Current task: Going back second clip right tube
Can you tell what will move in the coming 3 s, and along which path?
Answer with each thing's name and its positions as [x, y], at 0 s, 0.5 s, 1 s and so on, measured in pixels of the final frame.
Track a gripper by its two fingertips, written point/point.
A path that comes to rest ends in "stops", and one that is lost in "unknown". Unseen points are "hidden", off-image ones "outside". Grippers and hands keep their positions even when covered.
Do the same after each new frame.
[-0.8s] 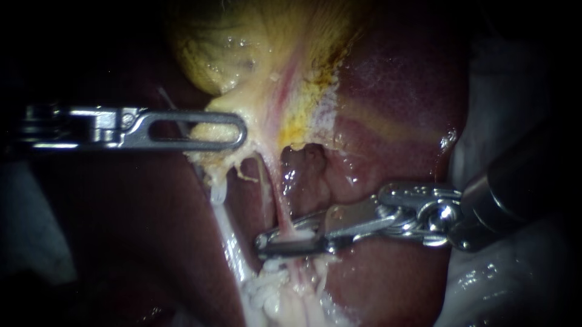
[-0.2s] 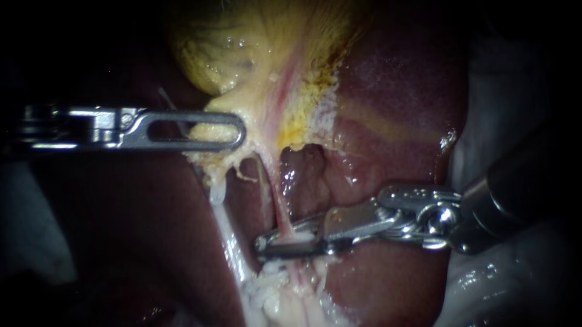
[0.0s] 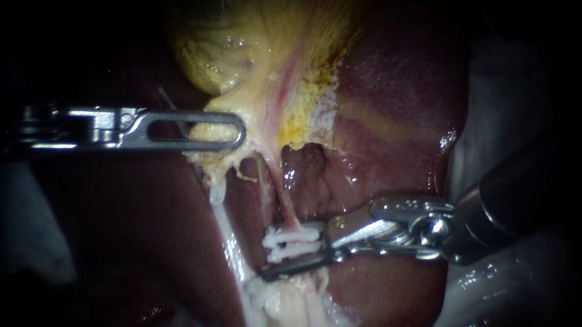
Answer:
white surgical clip: [291, 236] [286, 237] [285, 238] [286, 238] [294, 236] [301, 235] [307, 233]
white surgical clip: [295, 250] [291, 252] [291, 252] [292, 252] [298, 251] [304, 250] [308, 249]
yellow-green gallbladder: [266, 68] [266, 69] [265, 70] [266, 70] [274, 68] [281, 67] [287, 66]
pink tissue tube: [287, 210] [283, 211] [282, 211] [284, 212] [294, 211] [304, 210] [312, 210]
left gripper: [246, 130]/[241, 135] [244, 132]/[239, 136] [243, 132]/[238, 137] [245, 133]/[241, 138] [263, 137]/[258, 142] [281, 141]/[276, 145] [296, 144]/[290, 148]
right gripper: [269, 230]/[261, 274] [276, 209]/[267, 262] [310, 180]/[308, 238] [339, 156]/[342, 218] [344, 151]/[346, 212] [350, 145]/[351, 206] [355, 141]/[355, 202]

